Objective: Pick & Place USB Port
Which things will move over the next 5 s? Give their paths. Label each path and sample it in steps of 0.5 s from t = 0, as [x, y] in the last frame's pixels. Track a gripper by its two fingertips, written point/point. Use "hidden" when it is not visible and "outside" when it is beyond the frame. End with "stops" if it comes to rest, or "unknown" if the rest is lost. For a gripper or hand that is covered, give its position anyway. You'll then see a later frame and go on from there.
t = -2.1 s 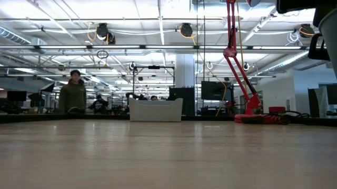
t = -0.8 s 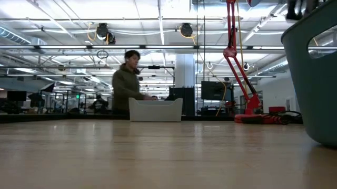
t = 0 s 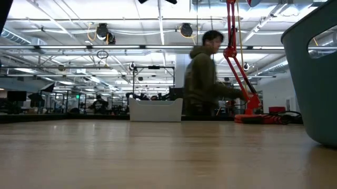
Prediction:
robot's left gripper: [176, 1]/outside [174, 2]/outside [170, 5]/outside [170, 6]/[172, 1] [170, 6]/[172, 1] [169, 7]/[171, 2] [170, 10]/[172, 5] [157, 23]/[157, 22] [112, 41]/[112, 40] [96, 59]/[96, 59] [91, 65]/[91, 65]
robot's right gripper: outside outside [253, 29]/[253, 29] [262, 44]/[262, 44] [263, 59]/[263, 59] [267, 68]/[267, 68] stops

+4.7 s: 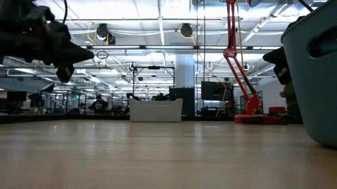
robot's left gripper: [93, 55]/[93, 55] [91, 72]/[91, 72] [87, 73]/[87, 73] [84, 64]/[84, 64] [87, 65]/[86, 65] stops

